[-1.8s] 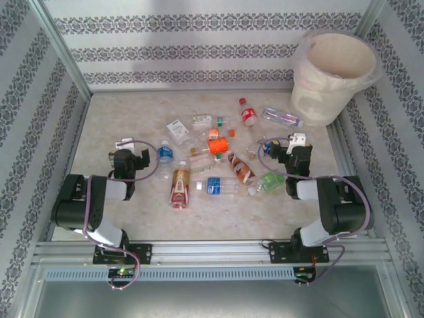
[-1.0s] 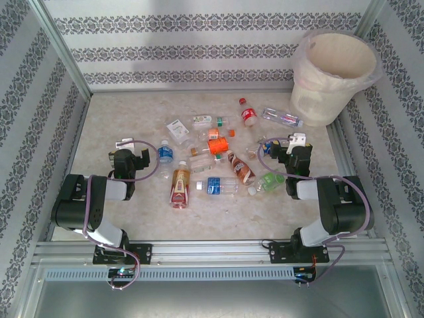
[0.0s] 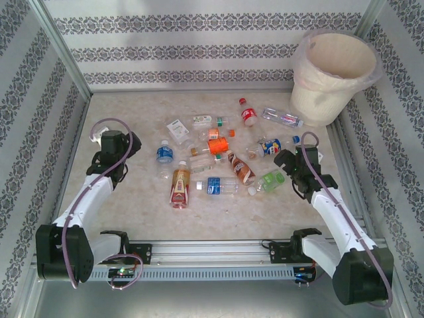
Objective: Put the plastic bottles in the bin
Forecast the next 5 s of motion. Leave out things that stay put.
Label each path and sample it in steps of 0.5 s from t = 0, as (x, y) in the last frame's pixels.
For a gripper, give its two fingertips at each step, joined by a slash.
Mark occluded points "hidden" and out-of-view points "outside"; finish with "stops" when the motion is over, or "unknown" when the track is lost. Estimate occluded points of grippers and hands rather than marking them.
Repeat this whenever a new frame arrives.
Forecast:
green plastic bottle: (267, 183) (267, 183) (269, 183) (279, 160) (299, 101) (329, 51) (327, 36) (318, 31) (315, 41) (312, 54) (310, 68)
cream bin with plastic liner: (333, 77) (333, 77) (333, 77) (333, 77) (333, 77) (333, 77) (333, 77) (333, 77) (329, 79) (325, 81) (320, 83)
robot's left gripper: (112, 152)/(131, 138) (125, 161)/(143, 146) (126, 163)/(144, 148) (128, 158)/(144, 142) (135, 158)/(151, 143) (140, 158)/(155, 143) (140, 157)/(155, 143) (141, 159)/(156, 144) (144, 160)/(158, 146) (145, 160)/(160, 146) (142, 161)/(157, 147)
robot's right gripper: (282, 157)/(300, 173) (271, 165)/(288, 182) (271, 171)/(283, 184) (283, 159)/(290, 169) (311, 85)/(318, 94) (341, 23)/(350, 33) (326, 17)/(339, 23) (313, 19)/(327, 22) (323, 27)/(337, 34) (321, 51)/(335, 58) (310, 49)/(324, 59)

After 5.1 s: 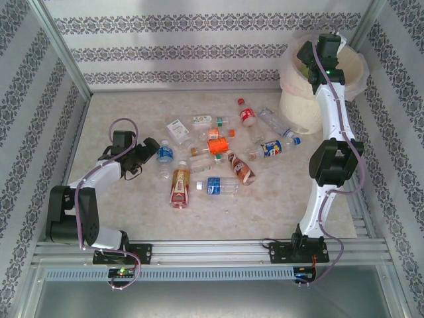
red and gold tea bottle: (180, 185) (180, 185) (180, 185) (180, 185) (180, 185) (184, 179) (205, 145) (231, 125) (245, 125) (248, 125) (262, 113)
robot's left gripper: (142, 162)/(156, 147) (136, 170)/(151, 155) (134, 174)/(152, 159) (157, 187)/(180, 182) (167, 197)/(189, 200) (169, 195)/(185, 198) (180, 158)/(196, 161) (222, 136)/(234, 144) (234, 134)/(245, 144) (236, 135)/(246, 145) (228, 127)/(243, 139)
robot's right gripper: (309, 49)/(325, 61) (304, 48)/(327, 59) (267, 89)/(291, 95) (263, 123)/(284, 130) (268, 120)/(290, 129) (269, 117)/(290, 126) (263, 117)/(283, 125) (242, 110)/(256, 116) (236, 108)/(249, 116) (240, 110)/(250, 117) (255, 98)/(265, 105)

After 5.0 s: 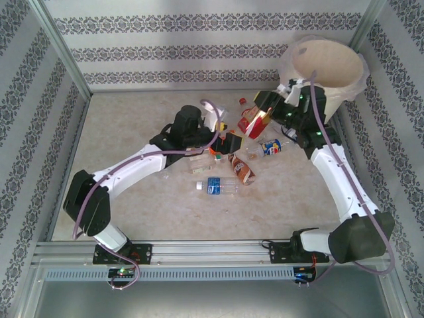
red and gold tea bottle: (262, 113) (314, 56) (325, 52) (321, 67) hidden hidden hidden hidden hidden hidden hidden
blue-label water bottle: (165, 160) (165, 160) (165, 160) (165, 160) (165, 160) (165, 160) (165, 160) (165, 160) (165, 160) (165, 160) (174, 149)
robot's left gripper: (227, 127)/(243, 139) (200, 129)/(219, 134) (183, 130)/(205, 130) (151, 147)/(174, 139) (143, 155)/(165, 145) (141, 159)/(163, 149) (147, 164)/(169, 157) (151, 161)/(174, 158) (154, 167)/(176, 166) (160, 176)/(175, 177) (160, 167)/(174, 168)
robot's right gripper: (256, 97)/(266, 104) (318, 37)/(324, 49) (333, 34)/(338, 48) (329, 49)/(339, 62) (324, 50)/(340, 67) (320, 50)/(339, 67) (303, 62)/(326, 74) (254, 101)/(277, 105) (253, 114)/(275, 121) (257, 112)/(279, 120) (256, 112)/(278, 120)

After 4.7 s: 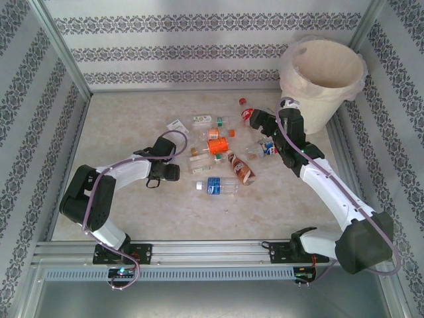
blue-label water bottle: (165, 160) (180, 143) (196, 125) (208, 117) (215, 115) (242, 106) (279, 90) (307, 76) (335, 61) (333, 68) hidden
robot's left gripper: (161, 175)/(175, 175) (167, 159)/(181, 159) (197, 143)/(205, 145) (211, 142)/(218, 145) (213, 139)/(220, 142) (201, 135)/(217, 136) (160, 145)/(182, 138) (153, 153)/(175, 144) (152, 154)/(174, 144) (149, 160)/(170, 149) (149, 162)/(171, 151)
robot's right gripper: (257, 113)/(279, 121) (249, 112)/(269, 120) (212, 109)/(226, 114) (202, 112)/(212, 116) (205, 109)/(213, 113) (238, 95)/(247, 100) (273, 75)/(283, 83) (305, 44)/(313, 55) (340, 48)/(345, 61) (344, 51)/(352, 63) (338, 50)/(353, 69)

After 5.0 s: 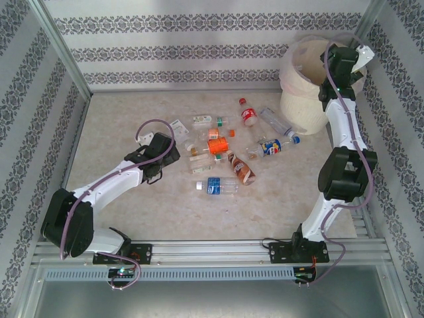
brown coffee bottle: (241, 168) (241, 168) (241, 168) (241, 168) (241, 168) (241, 168) (246, 168) (246, 156) (254, 125) (286, 79) (331, 51)
robot's left gripper: (149, 162)/(171, 151) (149, 165)/(171, 155) (150, 164)/(171, 153) (152, 165)/(173, 155) (151, 165)/(171, 154) (150, 165)/(171, 154) (150, 166)/(171, 155) (153, 167)/(173, 157) (162, 162)/(182, 151) (166, 164)/(185, 152) (170, 161)/(188, 149)
robot's right gripper: (337, 50)/(353, 69) (322, 46)/(343, 63) (271, 83)/(296, 91) (270, 135)/(290, 148) (260, 140)/(275, 157) (231, 162)/(252, 167) (241, 168)/(256, 170) (240, 155)/(252, 157) (248, 123)/(260, 127) (282, 75)/(293, 81) (327, 45)/(335, 55)

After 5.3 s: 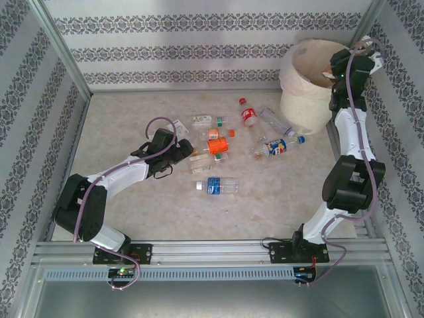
brown coffee bottle: (345, 60) (335, 76) hidden hidden hidden hidden hidden hidden hidden hidden hidden
clear square bottle with white label: (180, 134) (180, 134) (180, 134) (180, 134) (180, 134) (180, 134) (180, 135) (173, 134) (178, 132) (200, 130) (206, 129)
robot's left gripper: (170, 161)/(188, 149) (170, 161)/(188, 149) (167, 157)/(187, 147) (169, 148)/(190, 138) (173, 141)/(193, 131) (174, 142)/(193, 132) (169, 146)/(189, 138) (163, 146)/(181, 140) (163, 132)/(182, 131) (193, 133)/(210, 141) (196, 131)/(214, 140)
robot's right gripper: (344, 54)/(349, 64) (351, 52)/(361, 68) (350, 52)/(365, 73) (322, 51)/(343, 68) (269, 78)/(290, 87) (256, 86)/(278, 93) (256, 87)/(277, 93) (251, 93)/(272, 99) (242, 99)/(260, 108) (218, 103)/(231, 110) (209, 108)/(221, 114)

